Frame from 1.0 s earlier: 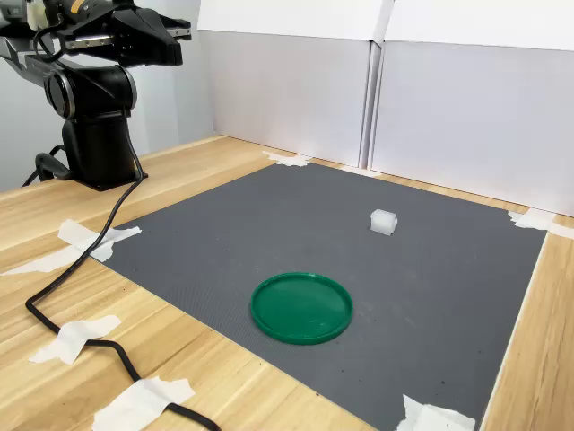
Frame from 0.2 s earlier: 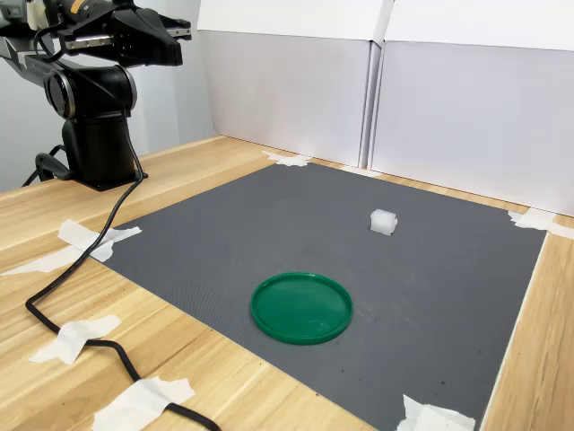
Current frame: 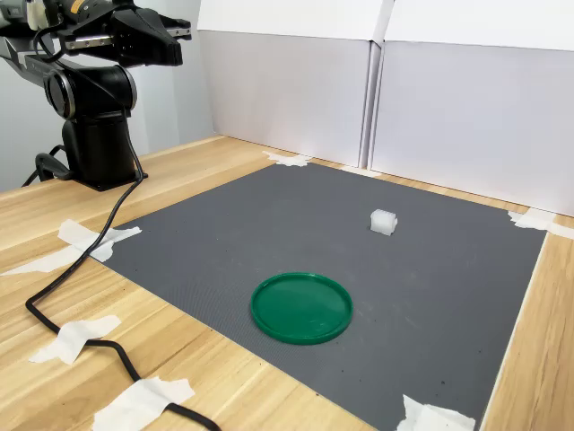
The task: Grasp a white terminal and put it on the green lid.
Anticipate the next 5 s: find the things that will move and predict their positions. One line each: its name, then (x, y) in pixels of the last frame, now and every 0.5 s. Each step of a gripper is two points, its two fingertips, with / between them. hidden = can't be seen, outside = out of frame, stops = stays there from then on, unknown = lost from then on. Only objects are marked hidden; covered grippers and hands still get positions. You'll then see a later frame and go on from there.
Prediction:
black robot gripper: (178, 56)/(181, 54) (185, 62)/(188, 60) (208, 72)/(214, 68) (238, 111)/(253, 98) (269, 149)/(291, 128) (304, 170)/(331, 143) (347, 159)/(358, 137) (368, 179)/(373, 158) (374, 222)/(382, 199) (378, 237)/(388, 213) (379, 240)/(388, 219)

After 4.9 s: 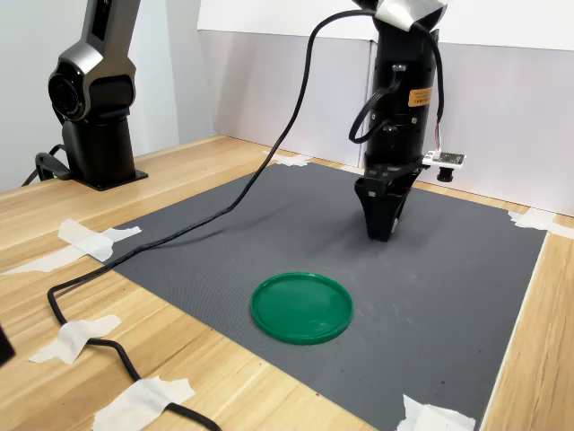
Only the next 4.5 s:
white terminal: (384, 223) hidden hidden hidden (292, 266) (290, 274) (288, 283) (286, 288) stops
black robot gripper: (378, 240)/(388, 216) (379, 242)/(385, 230) (383, 202)/(387, 191) (335, 243)/(342, 231) (286, 284)/(297, 270) (292, 208)/(304, 196) (297, 132)/(311, 121) (284, 37)/(297, 24) (220, 36)/(227, 30) (181, 35)/(186, 33)

